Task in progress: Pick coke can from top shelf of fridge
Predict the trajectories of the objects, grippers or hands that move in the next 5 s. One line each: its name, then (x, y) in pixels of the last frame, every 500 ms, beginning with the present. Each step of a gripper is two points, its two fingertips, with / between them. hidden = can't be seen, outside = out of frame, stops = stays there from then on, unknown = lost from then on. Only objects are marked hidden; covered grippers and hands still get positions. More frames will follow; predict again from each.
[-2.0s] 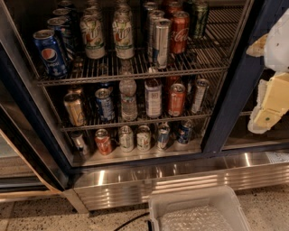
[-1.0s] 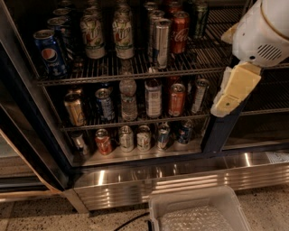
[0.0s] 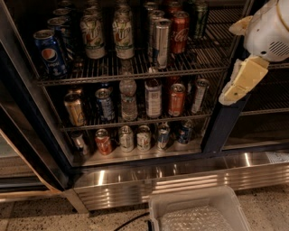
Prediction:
robot gripper: (223, 102)/(230, 29) (225, 91)/(233, 22) (224, 85)/(233, 17) (209, 85)/(225, 19) (199, 88)/(224, 23) (197, 90)/(227, 29) (194, 87)/(225, 31) (194, 85)/(225, 30) (192, 80)/(224, 26) (191, 77)/(222, 25) (190, 73)/(217, 27)

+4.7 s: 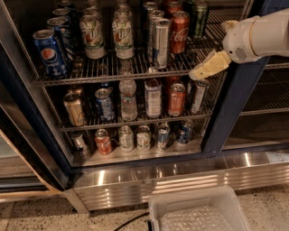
robot gripper: (191, 76)/(222, 25) (189, 72)/(215, 28) (188, 69)/(213, 27) (185, 69)/(213, 25) (180, 71)/(212, 26) (180, 71)/(214, 26) (181, 69)/(221, 27) (180, 69)/(224, 30) (177, 71)/(223, 34) (172, 71)/(220, 35) (168, 70)/(217, 36)

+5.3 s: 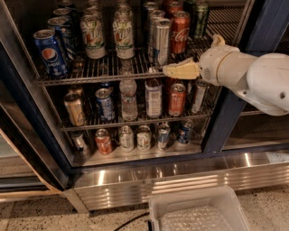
robot gripper: (164, 70)/(215, 36) (163, 68)/(215, 36) (165, 65)/(210, 38) (167, 62)/(206, 38) (167, 59)/(209, 34) (170, 56)/(210, 31) (176, 51)/(207, 33) (175, 49)/(205, 32) (174, 48)/(203, 31) (177, 46)/(207, 28) (181, 42)/(206, 26)

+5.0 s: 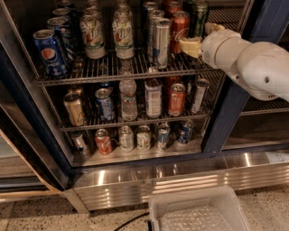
robot gripper: (181, 42)/(206, 26) (176, 41)/(201, 25) (170, 39)/(192, 23) (171, 38)/(196, 22) (173, 36)/(199, 20) (173, 35)/(198, 19) (170, 37)/(188, 21) (171, 37)/(186, 23) stops

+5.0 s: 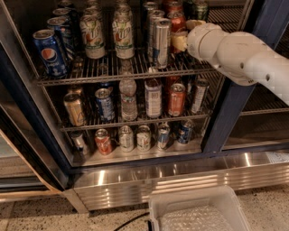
slim silver Red Bull can: (161, 44) (161, 44) (161, 44) (159, 44) (154, 44) stops
robot gripper: (172, 37)/(188, 23) (177, 37)/(193, 25) (181, 39)/(197, 27) (173, 44)/(207, 21) (167, 49)/(217, 15) (177, 36)/(201, 19) (188, 26)/(191, 23) (189, 26)/(192, 23) (191, 27)/(193, 23) (191, 31)/(193, 28) (191, 36)/(193, 33)

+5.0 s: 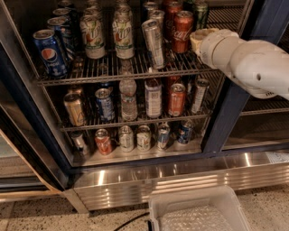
robot gripper: (191, 36)/(193, 33) (190, 39)/(192, 36) (189, 39)/(191, 36) (186, 39)/(189, 36) (186, 42)/(188, 39) (186, 42)/(189, 39) (186, 42)/(189, 38) (182, 44)/(196, 36) (185, 42)/(191, 38) (185, 42)/(191, 38) (181, 45)/(196, 36)

